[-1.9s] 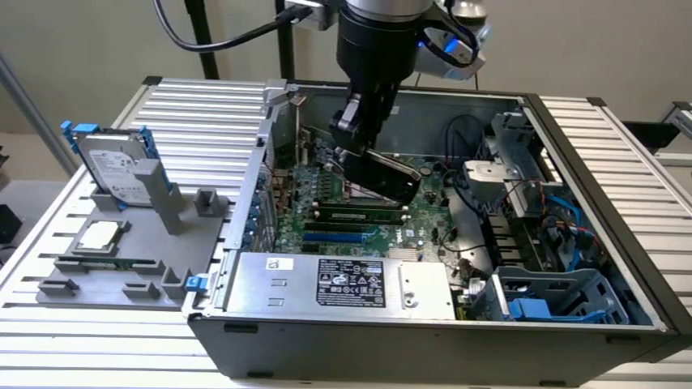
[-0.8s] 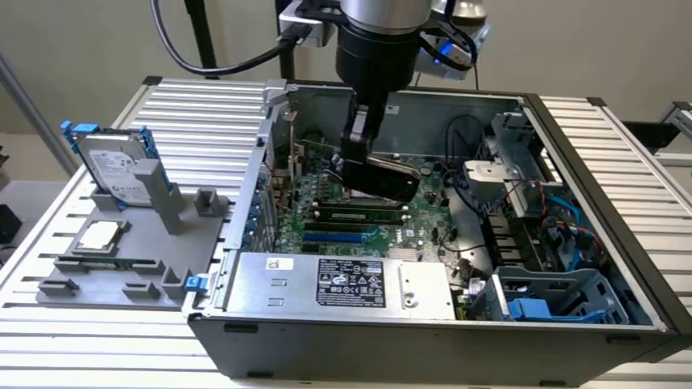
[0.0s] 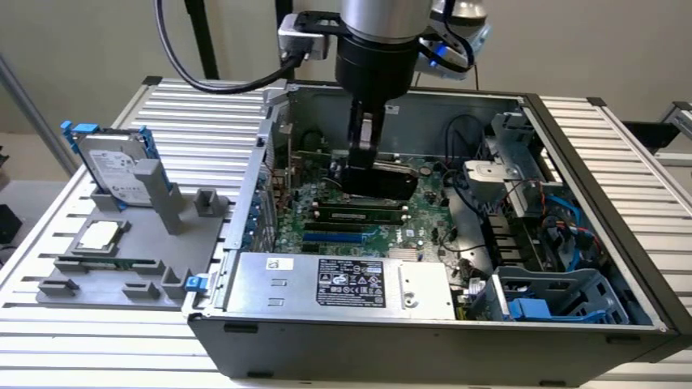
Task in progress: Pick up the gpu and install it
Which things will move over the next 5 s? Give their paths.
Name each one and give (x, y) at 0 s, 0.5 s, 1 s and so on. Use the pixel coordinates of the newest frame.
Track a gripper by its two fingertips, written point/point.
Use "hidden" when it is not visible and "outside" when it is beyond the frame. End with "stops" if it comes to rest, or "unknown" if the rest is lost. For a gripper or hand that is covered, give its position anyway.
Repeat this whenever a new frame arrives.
graphics card with black cooler: (356, 176) (352, 181) (347, 190) (343, 196) (341, 201) (338, 206) (335, 210) (333, 214) (330, 217) stops
gripper: (357, 171)/(357, 171) (356, 176)/(356, 176) (351, 185)/(351, 185) (345, 193)/(345, 193) (343, 198)/(343, 198) (341, 203)/(341, 203) (340, 207)/(340, 207) (339, 211)/(339, 211) (336, 215)/(336, 215) stops

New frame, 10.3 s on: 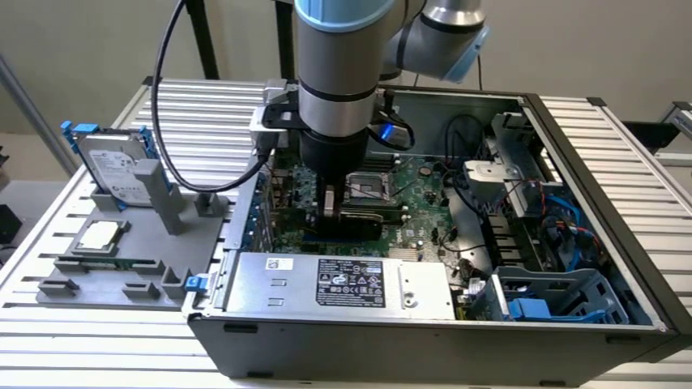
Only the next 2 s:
gripper: (329, 221)/(329, 221) (328, 222)/(328, 222) (328, 224)/(328, 224) (329, 208)/(328, 235) (330, 186)/(327, 235)

